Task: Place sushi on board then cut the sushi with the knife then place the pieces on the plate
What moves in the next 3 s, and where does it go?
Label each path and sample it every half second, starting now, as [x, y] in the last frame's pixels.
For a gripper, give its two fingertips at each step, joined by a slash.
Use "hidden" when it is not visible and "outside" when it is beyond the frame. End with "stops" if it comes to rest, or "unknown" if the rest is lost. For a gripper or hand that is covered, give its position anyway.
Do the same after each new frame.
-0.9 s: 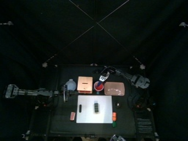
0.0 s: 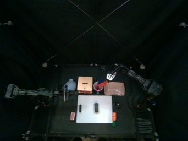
red plastic knife: [103, 84] [103, 87] [99, 94] [98, 96] [98, 99] [97, 101] [97, 102]
left gripper: [78, 93]/[78, 92] [78, 92]/[78, 90] [78, 92]/[78, 90] [82, 96]/[82, 93] [87, 101]/[86, 95] [90, 103]/[89, 97] [91, 104]/[90, 98]
right gripper: [107, 82]/[106, 82] [109, 87]/[108, 85] [106, 94]/[106, 93] [105, 97]/[105, 96] [104, 100]/[104, 98] [103, 101]/[103, 100] [102, 102]/[102, 101]

